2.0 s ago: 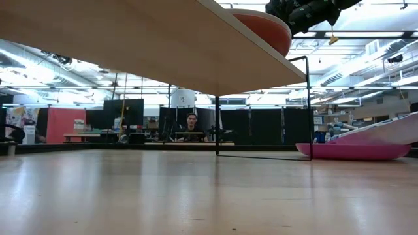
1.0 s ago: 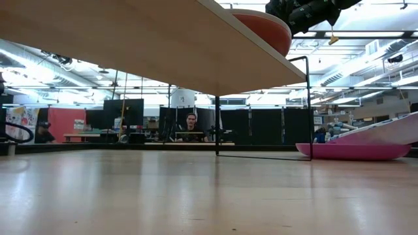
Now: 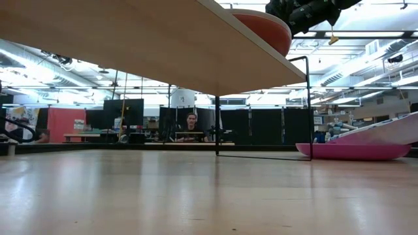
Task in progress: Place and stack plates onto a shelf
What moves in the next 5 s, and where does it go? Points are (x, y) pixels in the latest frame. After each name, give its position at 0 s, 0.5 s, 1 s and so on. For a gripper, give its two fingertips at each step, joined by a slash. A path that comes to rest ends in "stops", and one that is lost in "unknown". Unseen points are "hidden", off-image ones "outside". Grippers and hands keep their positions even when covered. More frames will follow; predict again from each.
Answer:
robot's left gripper: outside outside outside outside outside outside outside outside outside outside (134, 10)/outside
robot's right gripper: (250, 33)/(250, 48) (250, 33)/(251, 48) (250, 33)/(251, 48) (250, 33)/(250, 48) (251, 36)/(252, 51) (252, 36)/(252, 51) (252, 36)/(252, 51) (252, 36)/(252, 51) (252, 36)/(253, 51) (253, 38)/(254, 53) (264, 44)/(266, 59)

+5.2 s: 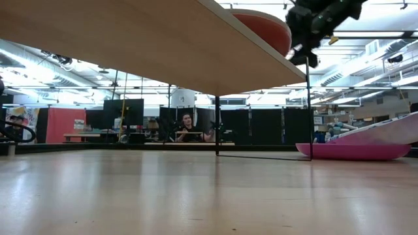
blue-patterned paper plate: (384, 131) (384, 131) (384, 131) (384, 131) (384, 131) (384, 131) (384, 131) (385, 131) (387, 130) (362, 112) (326, 84)
robot's left gripper: (134, 32)/(131, 20) (148, 63)/(147, 53) (150, 66)/(148, 56) stops
robot's right gripper: (275, 54)/(280, 67) (313, 87)/(322, 95) (339, 99)/(347, 102) (359, 118)/(367, 119) (367, 127)/(375, 128) (368, 129)/(377, 129) (376, 139)/(384, 139) (378, 139)/(381, 139) (374, 134)/(374, 134) (357, 110)/(357, 110) (328, 77)/(328, 77)

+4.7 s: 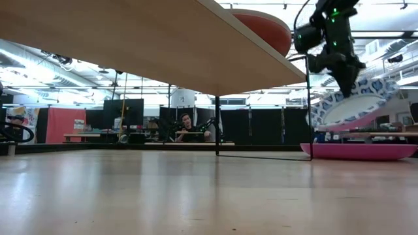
blue-patterned paper plate: (353, 105) (309, 69) (271, 44) hidden hidden hidden hidden hidden hidden hidden hidden
robot's right gripper: (349, 98)/(349, 98) (315, 62)/(315, 62) (279, 34)/(279, 34) (235, 7)/(235, 8) outside outside outside outside outside outside outside

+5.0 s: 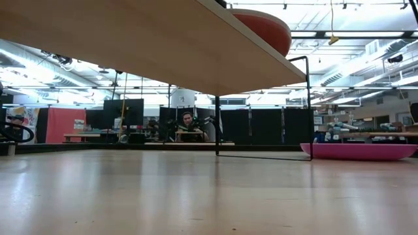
robot's right gripper: outside outside outside outside outside outside outside outside outside outside/(407, 109) outside

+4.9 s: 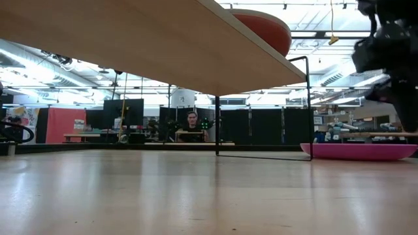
purple plate: hidden hidden hidden (416, 146) (414, 111) (401, 16) (350, 2) (274, 7) (240, 12) (237, 15) (230, 18)
robot's right gripper: outside/(414, 130) outside outside outside outside outside (333, 6)/(333, 7) (268, 11)/(268, 11) (252, 39)/(252, 39) (251, 41)/(251, 43) (251, 41)/(252, 43)

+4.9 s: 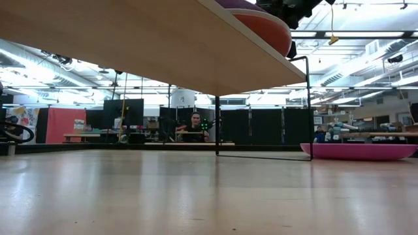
pink plate: (359, 151) (359, 151) (359, 151) (359, 151) (359, 151) (359, 151) (359, 151) (359, 151) (359, 151) (351, 146) (345, 151)
robot's left gripper: (150, 65)/(149, 55) (150, 65)/(149, 55) (150, 65)/(149, 55) (150, 60)/(148, 50) (136, 32)/(132, 20) (127, 21)/(119, 6) (129, 15)/outside stops
robot's right gripper: (251, 41)/(252, 43) (251, 40)/(252, 44) (250, 37)/(253, 46) (246, 37)/(248, 46) (253, 44)/(255, 51) (281, 72)/(282, 76) (302, 95)/(302, 98) (308, 120)/(306, 122) (313, 142)/(310, 145) (318, 152)/(316, 154) (321, 151)/(320, 152)

